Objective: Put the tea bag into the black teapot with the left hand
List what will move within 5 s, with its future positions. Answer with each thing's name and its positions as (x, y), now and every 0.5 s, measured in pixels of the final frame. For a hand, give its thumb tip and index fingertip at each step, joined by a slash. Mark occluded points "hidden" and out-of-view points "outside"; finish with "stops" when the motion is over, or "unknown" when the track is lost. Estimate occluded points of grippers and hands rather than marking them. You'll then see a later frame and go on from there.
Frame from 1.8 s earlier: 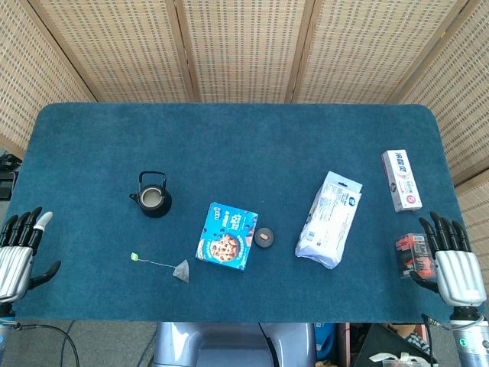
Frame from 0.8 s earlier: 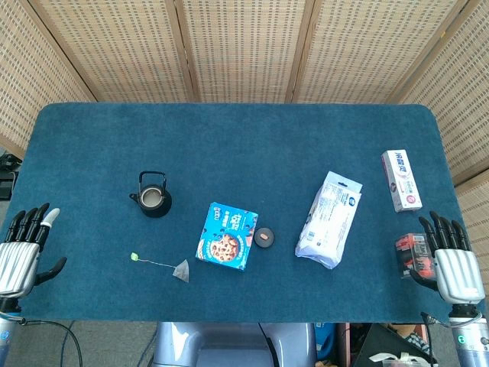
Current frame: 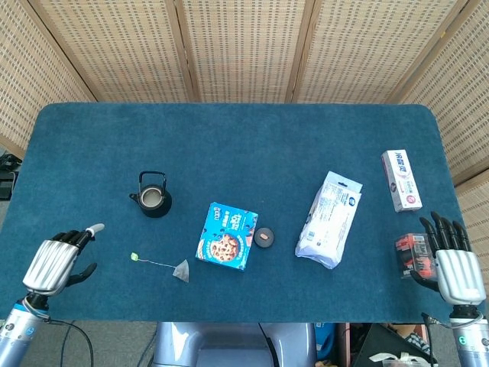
left robot hand: (96, 265)/(103, 226) (112, 264)/(122, 237) (120, 266)/(128, 245) (125, 266)/(132, 250) (126, 263)/(133, 250) (128, 263)/(134, 250) (131, 261)/(135, 252) (134, 260)/(136, 254) (135, 261)/(136, 257) stops
right robot hand: (411, 271)/(420, 218) (412, 273)/(422, 219) (412, 274)/(423, 220) (414, 275)/(424, 222) (415, 276)/(425, 223) (418, 279)/(429, 225) (420, 280)/(433, 226) (421, 281)/(435, 228) (423, 282)/(436, 228) stops

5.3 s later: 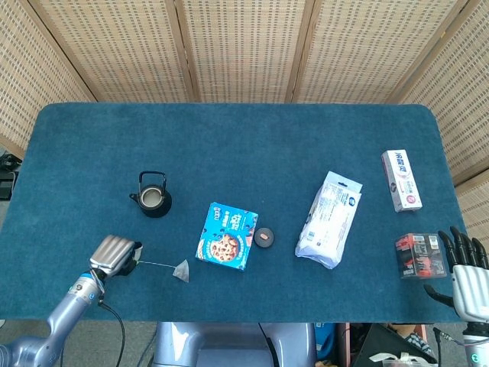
tea bag with string and tag: (181, 271) (179, 269) (168, 260) (141, 229) (163, 198) (136, 208) (157, 202) (156, 201) (151, 199) stops
left robot hand: (136, 262)/(137, 259) (133, 253)/(134, 249) (132, 231)/(133, 227) (130, 205)/(131, 201) (128, 184)/(130, 180) (130, 181)/(131, 177) (128, 174)/(129, 171) (124, 173)/(125, 169) (118, 168)/(120, 164) (116, 177)/(117, 173) (119, 203)/(121, 199)

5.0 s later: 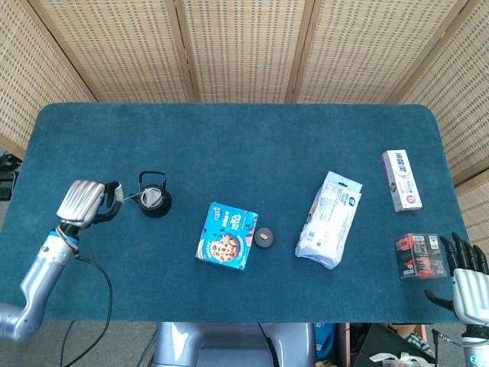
left robot hand: (119, 203)/(121, 199) (109, 224)/(111, 220) (108, 229)/(114, 216) (106, 229)/(119, 207) (110, 225)/(130, 201) (123, 219)/(143, 198) (134, 217)/(150, 198) (137, 216)/(151, 199) (136, 213)/(149, 195) (141, 215)/(153, 199) (133, 210)/(146, 192)

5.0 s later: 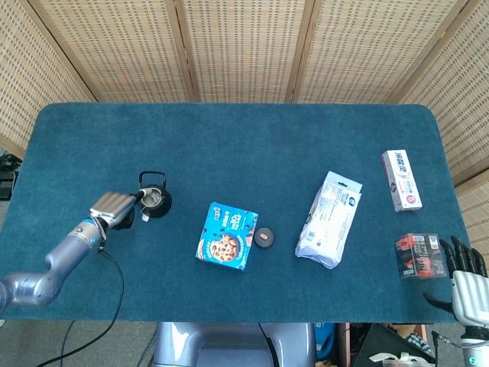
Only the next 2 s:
left robot hand: (133, 210)/(146, 192) (99, 208)/(114, 177) (63, 239)/(72, 204) (49, 253)/(60, 218) (43, 256)/(54, 220)
right robot hand: (423, 293)/(441, 240) (417, 287)/(432, 234) (407, 284)/(418, 229) stops

